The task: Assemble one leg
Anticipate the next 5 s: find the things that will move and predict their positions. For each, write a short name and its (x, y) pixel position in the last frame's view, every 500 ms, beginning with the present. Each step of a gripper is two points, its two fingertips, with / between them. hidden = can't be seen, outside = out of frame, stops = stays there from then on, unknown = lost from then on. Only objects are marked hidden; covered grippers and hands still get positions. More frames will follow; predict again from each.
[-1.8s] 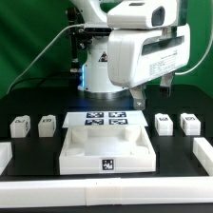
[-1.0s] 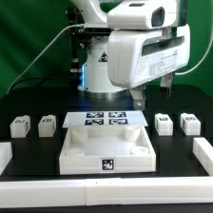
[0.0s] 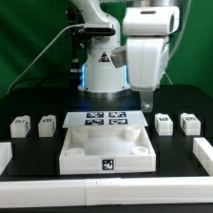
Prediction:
white square tabletop: (108, 149) (108, 149) (108, 149) (108, 149) (108, 149) (108, 149) (106, 149) (105, 149) (113, 153) (128, 159) (153, 161)
gripper: (148, 110)/(153, 99) (150, 108)/(144, 98) (122, 116)/(119, 107) (123, 122)/(120, 113) (109, 134)/(108, 123) (107, 140)/(107, 129) (107, 135)/(107, 133) (107, 134)/(107, 133) (109, 136)/(109, 135) (128, 144)/(128, 143) (152, 147)/(152, 146)

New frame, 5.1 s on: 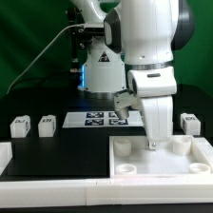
gripper: (153, 147)/(153, 146) (153, 148)/(152, 146) (154, 154)/(150, 141) (154, 155)/(149, 141) (156, 142)/(155, 131) (179, 126)/(195, 118) (182, 124)/(210, 118) (185, 120)/outside (183, 118)/(211, 112) (185, 120)/outside (187, 122)/outside

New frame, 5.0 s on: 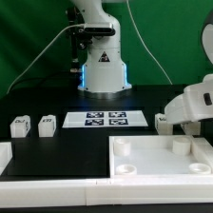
white table leg with tags: (190, 124) (191, 124) (191, 124) (195, 123) (195, 123) (194, 106) (193, 89) (196, 88) (197, 97) (197, 107) (201, 119)
gripper: (187, 122)/outside (185, 123)/(211, 120) (185, 126)/(211, 123) (192, 125)/(204, 124) (192, 125)/(204, 124) (192, 110)/(204, 108) (186, 82)/(201, 80) (191, 84)/(206, 82) (180, 72)/(197, 70) (180, 91)/(197, 89) (190, 106)/(208, 103)

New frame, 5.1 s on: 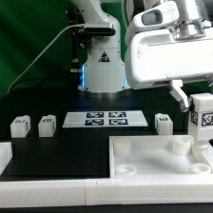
white table leg with tags: (203, 122) (202, 133) (202, 142) (202, 146) stops
gripper: (192, 109)/(210, 106) (197, 120)/outside (194, 128)/(211, 125) (193, 135)/(210, 132) (190, 135)/(211, 132) (182, 137)/outside (182, 137)/outside (180, 125)/outside (191, 133)/outside (189, 142)/outside (195, 140)/(211, 136)

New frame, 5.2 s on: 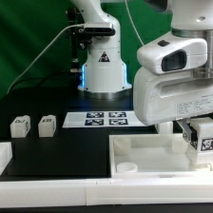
gripper: (195, 140)/(211, 136) (194, 139)/outside (200, 136)/outside (210, 139)/outside (204, 136)/outside (196, 138)/outside (186, 146)/outside (193, 145)/outside (194, 143)/(211, 146) (205, 144)/(211, 150) (205, 143)/outside

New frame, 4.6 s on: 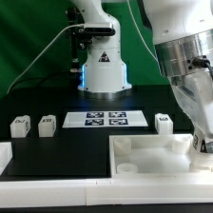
gripper: (206, 144)/(211, 150) (205, 142)/outside (194, 143)/outside (184, 148)/outside (193, 147)/outside (190, 146)/(210, 147) (190, 145)/(200, 150) (193, 143)/(201, 152) (192, 141)/outside (179, 149)/outside (188, 152)/outside

